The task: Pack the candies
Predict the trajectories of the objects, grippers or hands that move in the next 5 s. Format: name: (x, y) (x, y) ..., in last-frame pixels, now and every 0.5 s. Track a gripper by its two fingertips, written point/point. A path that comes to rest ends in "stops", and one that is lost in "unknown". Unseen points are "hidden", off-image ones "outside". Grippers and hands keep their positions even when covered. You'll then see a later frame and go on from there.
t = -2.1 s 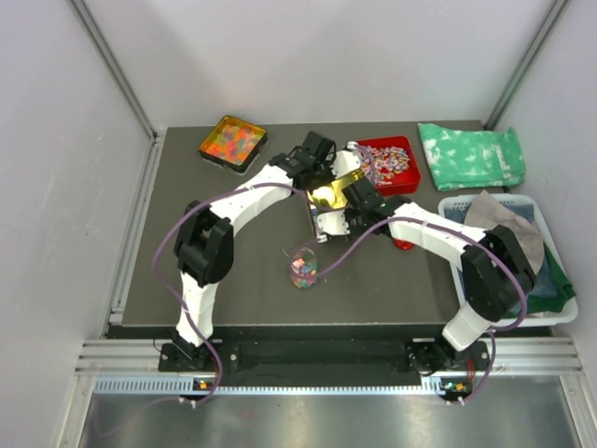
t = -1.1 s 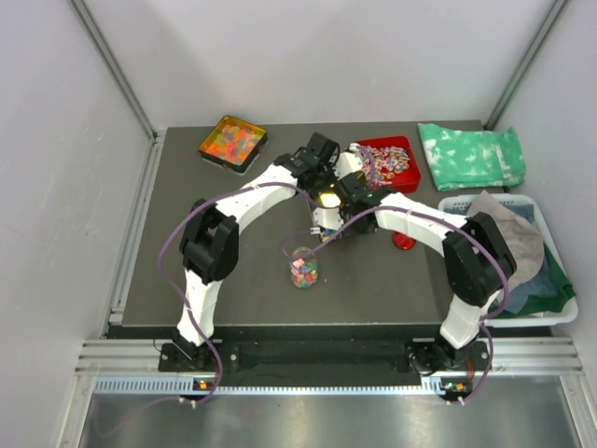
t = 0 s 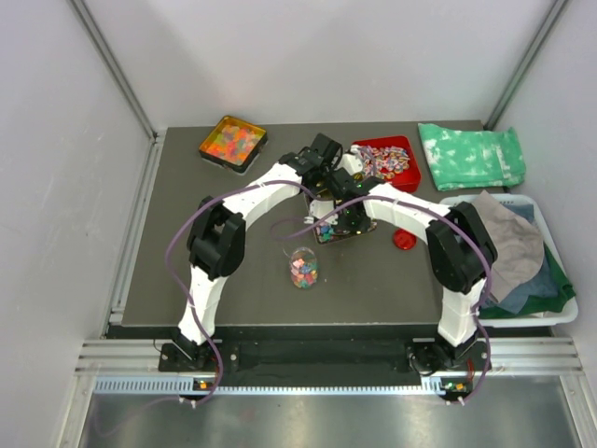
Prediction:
robot's left gripper: (316, 184)/(316, 184) (314, 185)/(314, 185) (314, 184)/(314, 184) (315, 181)/(315, 181) (316, 179)/(316, 179) (316, 178)/(316, 178) (316, 180)/(316, 180) (316, 183)/(316, 183) (312, 185)/(313, 187) (309, 177)/(312, 181) (304, 169)/(320, 186)
robot's right gripper: (362, 228)/(362, 228) (357, 231)/(357, 230) (357, 229)/(357, 229) (362, 222)/(362, 221) (363, 220)/(363, 219) (363, 221)/(363, 220) (364, 218)/(364, 217) (367, 215)/(367, 214) (365, 210)/(365, 209) (361, 204)/(361, 203) (362, 217)/(362, 216)

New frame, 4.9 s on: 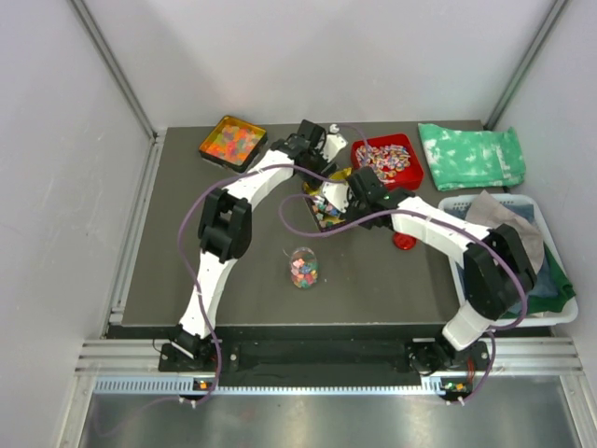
metal scoop: (330, 208) (339, 222) (334, 236) (321, 252) (315, 257) (311, 261) (311, 261) (310, 262) (309, 262) (309, 262) hidden
robot's left gripper: (304, 169)/(319, 186) (301, 161)/(322, 178) (244, 144)/(271, 156) (230, 161)/(257, 171) (229, 168)/(256, 178) stops
robot's right gripper: (362, 216)/(362, 215) (372, 224)/(372, 224) (369, 235)/(369, 234) (364, 243)/(364, 242) (359, 236)/(359, 235) (358, 235)/(357, 234) (359, 232)/(358, 232) (358, 229)/(358, 228) (354, 227)/(354, 226) (354, 220)/(354, 220) (373, 183)/(373, 183)

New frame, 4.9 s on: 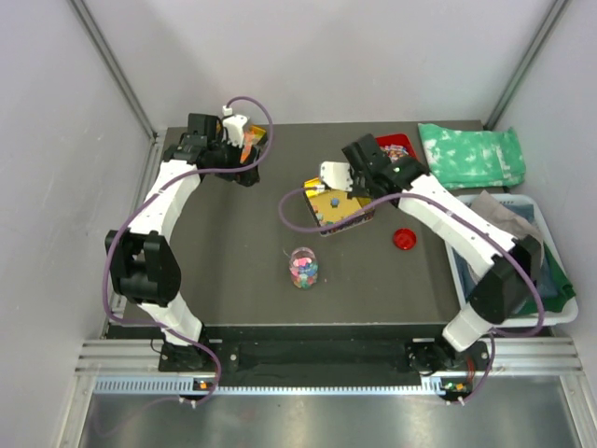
gold square tin: (339, 202) (339, 202) (339, 202) (339, 202) (339, 202) (332, 196) (317, 184) (313, 180) stops
metal scoop: hidden (334, 205) (347, 199) (386, 211) (403, 213) (403, 208) (406, 209) (408, 208) hidden (409, 207) (409, 207)
robot's left gripper: (232, 170)/(258, 179) (232, 172)/(258, 180) (248, 172)/(271, 180) (301, 168)/(321, 182) (300, 170)/(321, 185) (288, 169)/(311, 184) (266, 157)/(290, 169) (274, 160)/(297, 172) (261, 149)/(287, 166) (238, 194)/(263, 210) (247, 188)/(270, 208)
robot's right gripper: (378, 181)/(378, 180) (355, 195)/(355, 194) (376, 194)/(376, 193) (419, 225)/(420, 225) (420, 229)/(421, 228) (418, 214)/(418, 213) (418, 216)/(422, 210) (415, 217)/(428, 199) (407, 248)/(414, 236) (400, 247)/(401, 245) (389, 251)/(389, 251)

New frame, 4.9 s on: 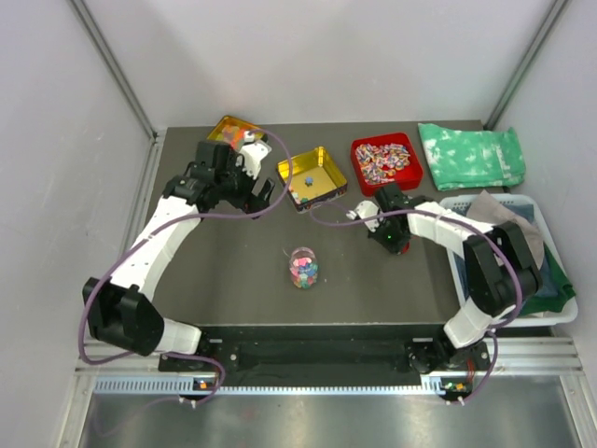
red round lid: (399, 244) (368, 224) (336, 230) (329, 229) (329, 228) (329, 231) (329, 234) (334, 226) (352, 206) (364, 196) hidden
robot's left gripper: (245, 187)/(269, 206) (276, 193)/(284, 226) (313, 192)/(311, 229) (328, 212)/(321, 241) (330, 219)/(325, 238) (334, 229)/(329, 242) (332, 234)/(330, 241) (335, 226)/(334, 231) (357, 197)/(359, 200) (372, 188)/(372, 189) (373, 185)/(373, 187)
robot's right gripper: (393, 251)/(393, 251) (369, 230)/(369, 230) (343, 241)/(343, 241) (335, 240)/(335, 240) (335, 238)/(335, 238) (336, 239)/(336, 239) (342, 237)/(339, 228) (368, 244)/(372, 224) (368, 236)/(383, 210) (362, 212)/(386, 184) (363, 210)/(386, 184)

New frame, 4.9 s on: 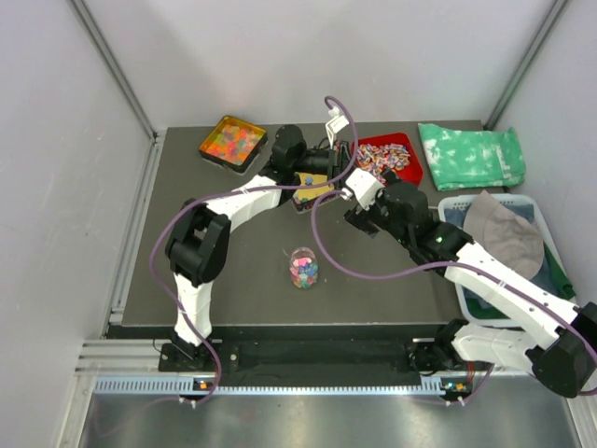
robot's left gripper: (373, 185)/(373, 187) (371, 189)/(371, 190) (371, 190)/(371, 191) (371, 189)/(370, 192) (347, 167)/(347, 171) (298, 149)/(304, 159) (279, 212)/(287, 233) (275, 229)/(281, 255) (289, 243)/(291, 273) (296, 250)/(295, 281) (301, 256)/(301, 287)
robot's right gripper: (363, 210)/(386, 184) (366, 209)/(382, 190) (365, 209)/(380, 191) (363, 210)/(377, 192) (361, 215)/(374, 196) (352, 227)/(362, 206) (326, 258)/(328, 237) (318, 270)/(319, 250) (311, 267)/(312, 247) (308, 268)/(309, 249) (305, 270)/(306, 251)

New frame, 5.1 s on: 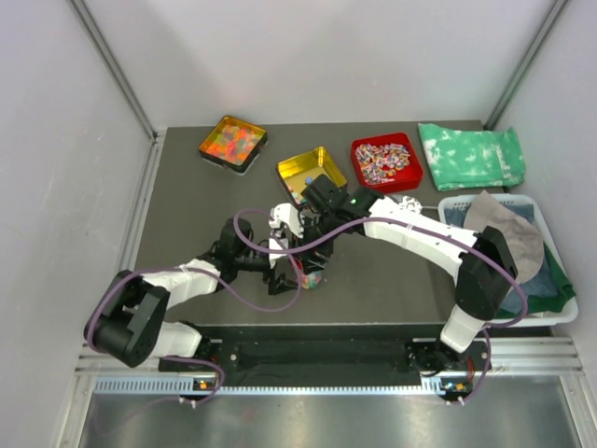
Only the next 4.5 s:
robot's left gripper: (301, 256)/(302, 287) (303, 259)/(306, 289) (307, 254)/(314, 284) (308, 252)/(316, 280) stops
robot's right gripper: (305, 270)/(306, 251) (308, 271)/(310, 252) (312, 272)/(314, 254) (314, 273)/(315, 255) (315, 269)/(317, 251) (321, 257)/(325, 239) (316, 267)/(318, 248) (320, 255)/(323, 236) (320, 258)/(323, 239) (318, 262)/(321, 243)

